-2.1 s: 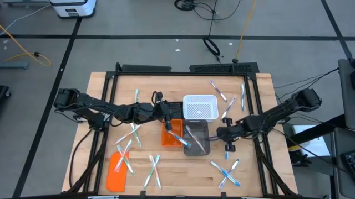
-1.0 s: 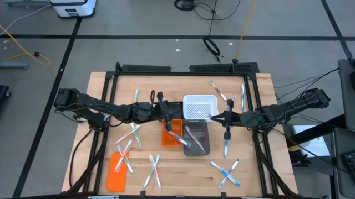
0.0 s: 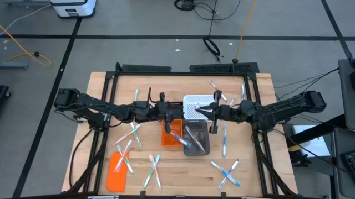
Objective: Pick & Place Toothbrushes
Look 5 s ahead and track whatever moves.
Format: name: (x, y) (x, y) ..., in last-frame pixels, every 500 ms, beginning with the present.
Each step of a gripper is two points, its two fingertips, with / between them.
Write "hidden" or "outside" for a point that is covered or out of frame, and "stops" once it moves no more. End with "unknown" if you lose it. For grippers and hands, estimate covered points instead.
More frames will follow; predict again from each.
purple toothbrush: (200, 110) (192, 106) (188, 106) (185, 106) (181, 107) (176, 105) (172, 104) (170, 104) (168, 104) (169, 106) (170, 107)
robot's left gripper: (183, 107)/(184, 113) (183, 107)/(184, 112) (183, 105)/(185, 110) (184, 108)/(184, 110) (183, 108)/(184, 109) (179, 102)/(179, 102) (175, 101)/(175, 101) (172, 101)/(172, 102) (170, 104)/(170, 104) (171, 107)/(171, 108) (170, 106)/(172, 108)
robot's right gripper: (195, 109)/(195, 109) (189, 105)/(189, 105) (182, 105)/(182, 105) (179, 106)/(179, 106) (179, 107)/(179, 105) (186, 108)/(186, 102) (189, 110)/(189, 104) (190, 111)/(190, 106) stops

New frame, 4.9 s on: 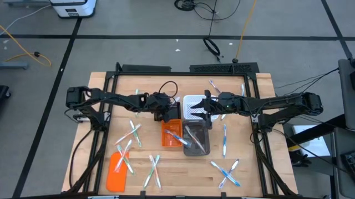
green toothbrush: (136, 103) (136, 103) (136, 103) (136, 103) (136, 103) (136, 103) (136, 103) (137, 103) (137, 103) (137, 102) (143, 99)
robot's left gripper: (170, 106)/(172, 108) (171, 105)/(173, 108) (170, 101)/(174, 106) (149, 96)/(154, 100) (135, 99)/(141, 101) (131, 102)/(137, 104) (133, 105)/(139, 106) (134, 106)/(139, 107) (133, 107)/(139, 108) (136, 107)/(137, 108) (141, 105)/(141, 105)

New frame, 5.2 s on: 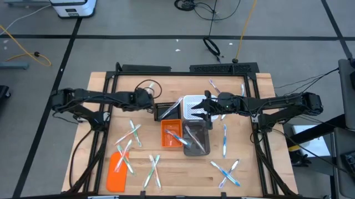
green toothbrush: (147, 97) (168, 90) (179, 99) (184, 103) (185, 105) (185, 106) (186, 106) (187, 107) (187, 106) (188, 106) (191, 105)
robot's left gripper: (145, 101)/(145, 101) (164, 94)/(164, 94) (177, 101)/(177, 101) (180, 106)/(180, 106) (181, 108)/(181, 109) (187, 110)/(187, 110) (187, 108)/(187, 109) (187, 108)/(187, 108) (187, 108)/(187, 108) (186, 106)/(187, 110) (181, 100)/(184, 106)
robot's right gripper: (192, 114)/(192, 109) (192, 114)/(192, 109) (190, 113)/(191, 107) (189, 110)/(189, 105) (188, 109)/(189, 103) (188, 110)/(188, 104) (188, 110)/(188, 104) (187, 108)/(187, 103) (187, 106)/(187, 105) (186, 106)/(186, 106) (189, 104)/(190, 104)

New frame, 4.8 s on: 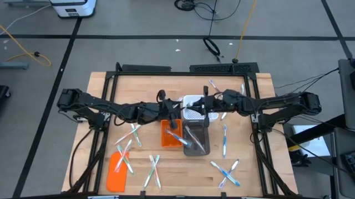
green toothbrush: (189, 106) (195, 103) (202, 104) (206, 106) (206, 108) (205, 108) (202, 109) (199, 111) stops
robot's right gripper: (187, 106)/(187, 106) (193, 102)/(193, 102) (201, 102)/(201, 102) (203, 107)/(203, 106) (203, 109)/(203, 108) (203, 109)/(204, 108) (202, 110)/(204, 106) (207, 109)/(208, 105) (223, 109)/(225, 105) (225, 113)/(226, 109) (225, 114)/(225, 110)

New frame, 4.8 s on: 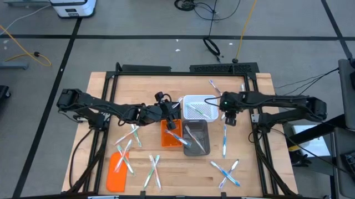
purple toothbrush: (229, 108) (228, 108) (228, 108) (227, 108) hidden hidden hidden (211, 102) (203, 102) (193, 103) (187, 104)
robot's left gripper: (179, 102)/(181, 108) (179, 102)/(181, 108) (179, 102)/(181, 108) (179, 102)/(181, 108) (179, 102)/(181, 108) (179, 102)/(181, 108) (179, 102)/(181, 108) (180, 101)/(182, 107) (183, 101)/(186, 108) (185, 102)/(188, 108) (186, 100)/(188, 107)
robot's right gripper: (225, 114)/(226, 109) (226, 115)/(226, 111) (226, 115)/(226, 111) (223, 117)/(223, 113) (224, 115)/(224, 114) (225, 109)/(225, 109) (225, 102)/(225, 101) (209, 101)/(209, 101) (199, 101)/(199, 101) (190, 102)/(190, 102) (187, 103)/(187, 103)

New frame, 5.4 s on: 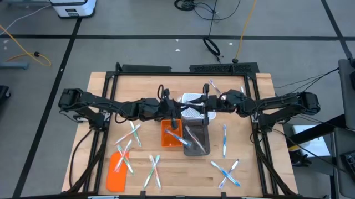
purple toothbrush: (186, 104) (185, 105) (177, 105) (169, 107) stops
robot's left gripper: (188, 105)/(188, 107) (186, 106)/(186, 106) (179, 104)/(179, 104) (170, 103)/(170, 103) (167, 106)/(167, 106) (166, 109)/(166, 109) (166, 107)/(167, 109) (166, 106)/(169, 110) (152, 111)/(155, 115) (138, 122)/(141, 126) (130, 127)/(134, 131)
robot's right gripper: (186, 104)/(186, 103) (186, 106)/(186, 103) (189, 105)/(189, 101) (190, 106)/(190, 102) (191, 108)/(191, 103) stops

